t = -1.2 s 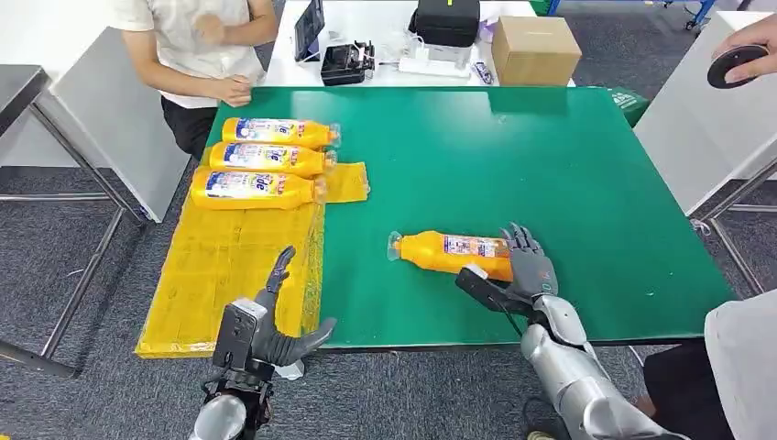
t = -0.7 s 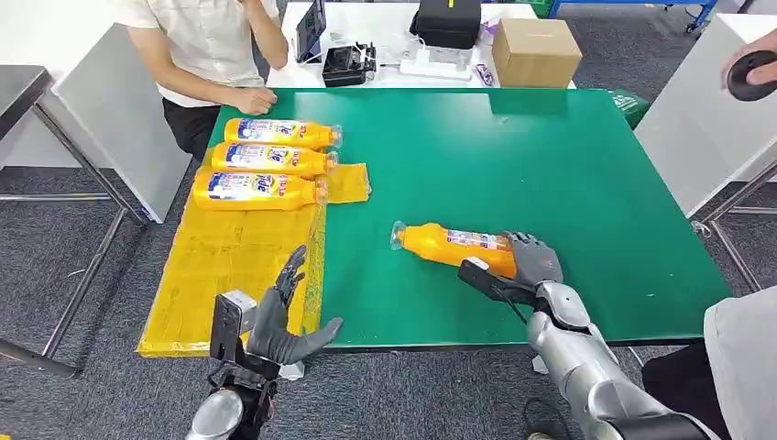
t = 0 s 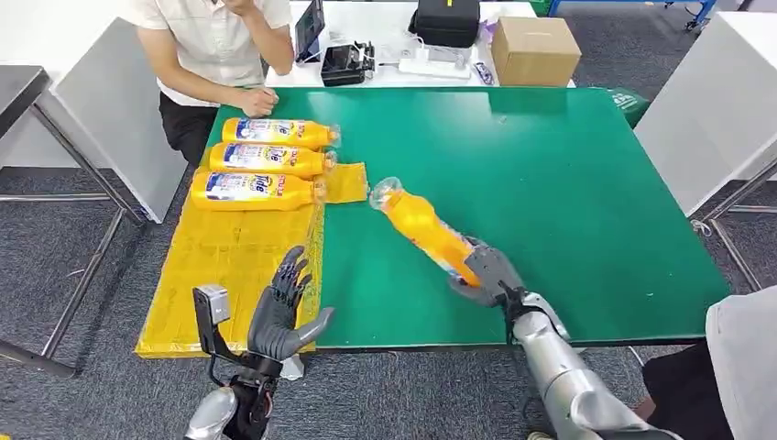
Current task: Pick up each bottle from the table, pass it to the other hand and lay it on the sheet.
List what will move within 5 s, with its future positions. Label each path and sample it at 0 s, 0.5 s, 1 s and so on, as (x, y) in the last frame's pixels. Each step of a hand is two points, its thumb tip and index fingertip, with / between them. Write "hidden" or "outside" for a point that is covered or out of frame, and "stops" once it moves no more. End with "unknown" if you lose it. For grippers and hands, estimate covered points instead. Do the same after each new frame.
orange detergent bottle: (429, 235) (369, 253) (333, 277) (323, 279) (310, 279) (288, 282) (242, 289) (197, 295) (300, 241) (324, 241) (282, 252)
left robot hand: (333, 310)/(300, 248) (350, 312)/(311, 251) (360, 308)/(313, 248) (354, 300)/(312, 248) (338, 290)/(303, 258) (316, 289)/(279, 263) (273, 293)/(231, 269) (231, 298)/(183, 276) (322, 266)/(293, 219) (336, 266)/(344, 219) (303, 276)/(308, 231)
right robot hand: (450, 280)/(466, 238) (393, 298)/(402, 251) (363, 319)/(364, 273) (351, 322)/(356, 279) (338, 326)/(345, 278) (331, 328)/(336, 271) (328, 324)/(328, 265) (325, 320)/(321, 259) (408, 314)/(404, 244) (409, 310)/(398, 243) (406, 315)/(392, 250)
operator's hand: outside outside outside outside outside outside outside outside (710, 131)/(691, 132) (671, 132)/(651, 126) (665, 139)/(646, 135)

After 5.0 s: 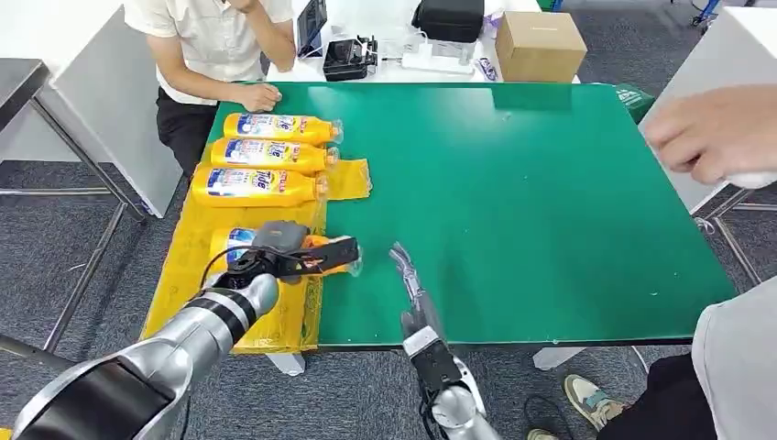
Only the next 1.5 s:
left robot hand: (303, 276)/(308, 231) (301, 277)/(307, 226) (303, 282)/(308, 221) (317, 288)/(312, 218)
operator's hand: (665, 139)/(646, 135) (641, 153)/(619, 156) outside outside

